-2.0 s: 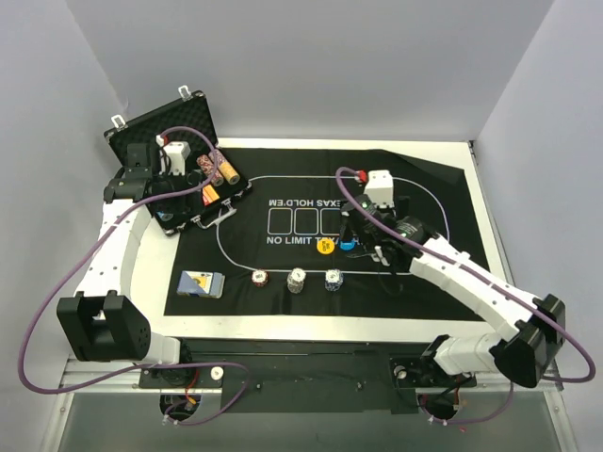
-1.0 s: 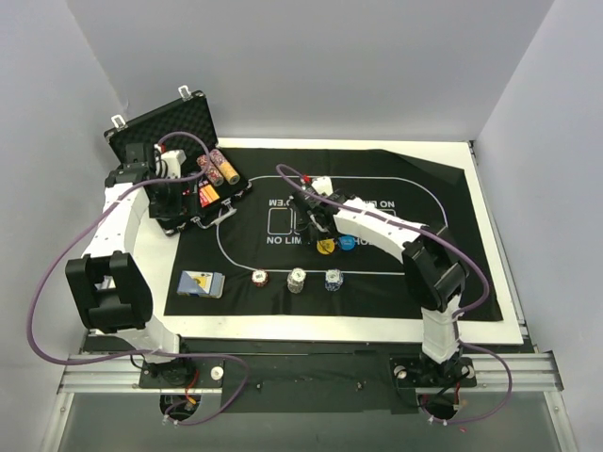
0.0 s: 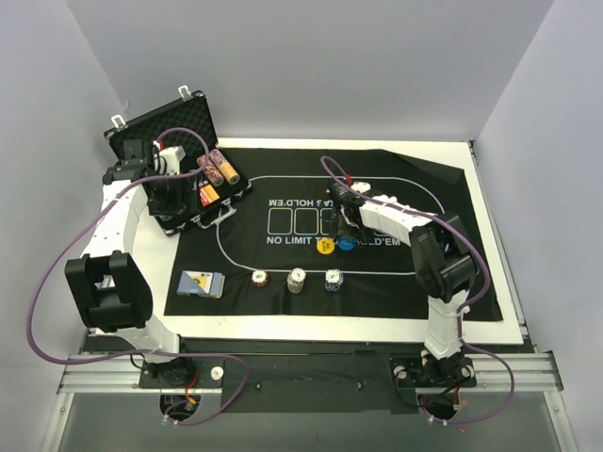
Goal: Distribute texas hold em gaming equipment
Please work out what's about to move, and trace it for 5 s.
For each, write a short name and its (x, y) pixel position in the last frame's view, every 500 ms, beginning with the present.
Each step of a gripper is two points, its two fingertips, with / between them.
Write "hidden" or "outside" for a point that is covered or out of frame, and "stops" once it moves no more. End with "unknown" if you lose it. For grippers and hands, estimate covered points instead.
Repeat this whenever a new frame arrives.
blue small blind button: (347, 243) (345, 244) (324, 234) (281, 236) (241, 253) (232, 250) stops
yellow big blind button: (325, 246) (325, 246) (321, 247) (319, 248) hidden hidden (319, 248) (319, 248) (320, 248) (324, 247) (336, 241)
left gripper: (157, 215)/(183, 212) (157, 215)/(183, 212) (155, 215)/(180, 212) (147, 218)/(173, 216) (141, 223)/(169, 220) stops
right gripper: (338, 241)/(356, 242) (336, 242)/(353, 243) (316, 231)/(333, 232) (273, 234)/(290, 233) (232, 250)/(250, 247) (223, 246)/(242, 243) (283, 217)/(304, 217) (311, 244)/(330, 245) (311, 248)/(330, 247) (318, 243)/(334, 241) (341, 218)/(357, 219)

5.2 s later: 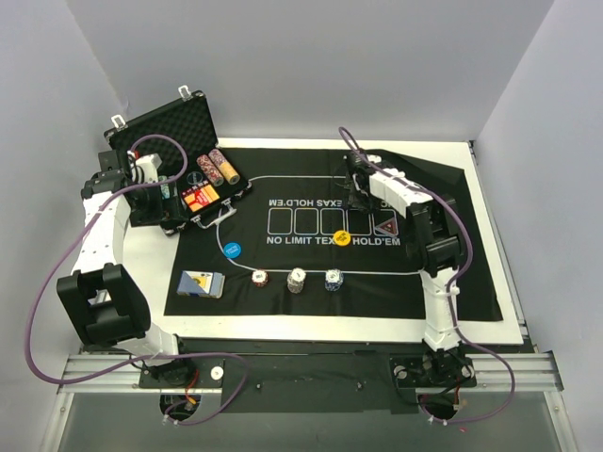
yellow big blind button: (342, 238) (342, 238) (342, 238) (347, 236) (358, 215) (363, 194) (363, 182) stops
right gripper: (351, 205)/(368, 209) (334, 231)/(354, 233) (333, 237)/(351, 237) (339, 234)/(356, 234) (349, 213)/(366, 214) (354, 190)/(372, 193) (362, 173)/(383, 181) (411, 154)/(428, 174) (402, 140)/(417, 167) (418, 135)/(429, 164) (437, 132)/(447, 161)

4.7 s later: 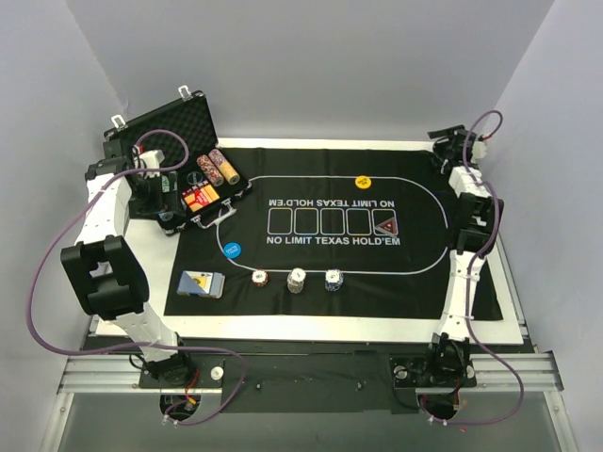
red and black triangular marker: (387, 227) (387, 227) (387, 227) (387, 227) (387, 227) (386, 229) (408, 256) (415, 276) hidden hidden (416, 277)
left gripper: (137, 218)/(164, 215) (138, 220)/(165, 218) (137, 222)/(165, 219) (137, 230)/(167, 228) (137, 236)/(168, 233) (138, 237)/(169, 234) (136, 237)/(167, 235) (136, 239)/(167, 237) (130, 239)/(161, 235) (124, 236)/(154, 231) (121, 234)/(151, 229)
right gripper: (429, 134)/(438, 163) (445, 130)/(454, 160) (365, 162)/(383, 172) (374, 209)/(395, 214) (374, 222)/(396, 225) (376, 226)/(396, 229) (398, 249)/(418, 256) (406, 256)/(430, 270) (308, 248)/(329, 249) (252, 266)/(273, 260) (246, 283)/(268, 273)

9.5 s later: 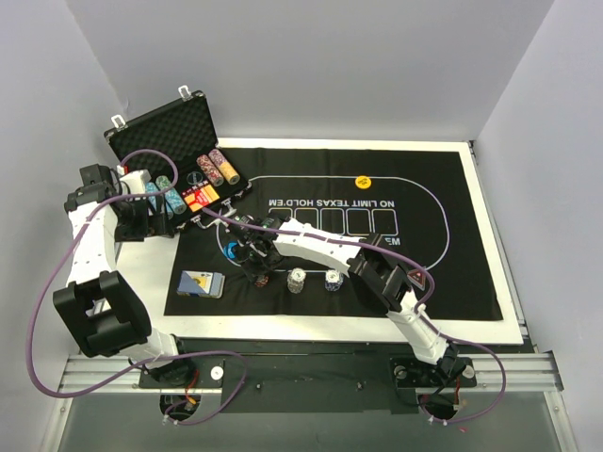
red and white poker chips: (260, 276) (260, 276) (260, 276) (260, 274) (259, 270) (254, 243) (251, 249) (251, 252) hidden hidden hidden
right gripper: (253, 280)/(268, 273) (253, 280)/(268, 274) (253, 281)/(268, 275) (252, 278)/(267, 272) (251, 272)/(267, 267) (246, 244)/(262, 239) (243, 249)/(261, 245) (246, 255)/(266, 251) (248, 278)/(269, 269) (249, 285)/(269, 276) (252, 282)/(268, 275)

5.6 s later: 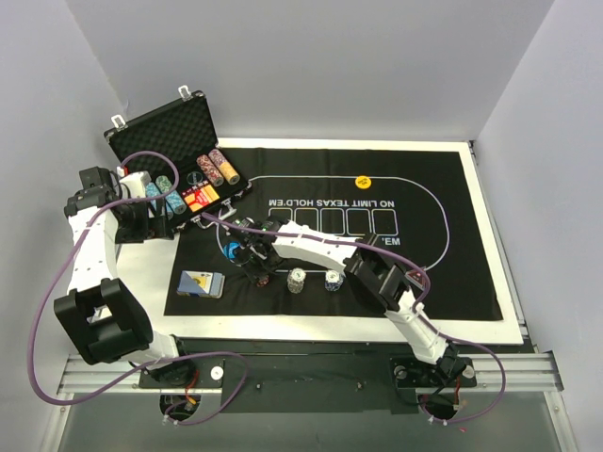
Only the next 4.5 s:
red and white poker chips: (260, 278) (260, 278) (260, 278) (260, 278) (260, 278) (260, 277) (268, 264) (325, 202) (391, 182) (390, 193)
right gripper: (253, 282)/(268, 275) (253, 277)/(268, 272) (253, 279)/(268, 273) (253, 281)/(268, 275) (253, 279)/(268, 274) (253, 278)/(268, 273) (261, 265)/(276, 260) (318, 200)/(334, 200) (383, 179)/(399, 181) (379, 185)/(399, 190)

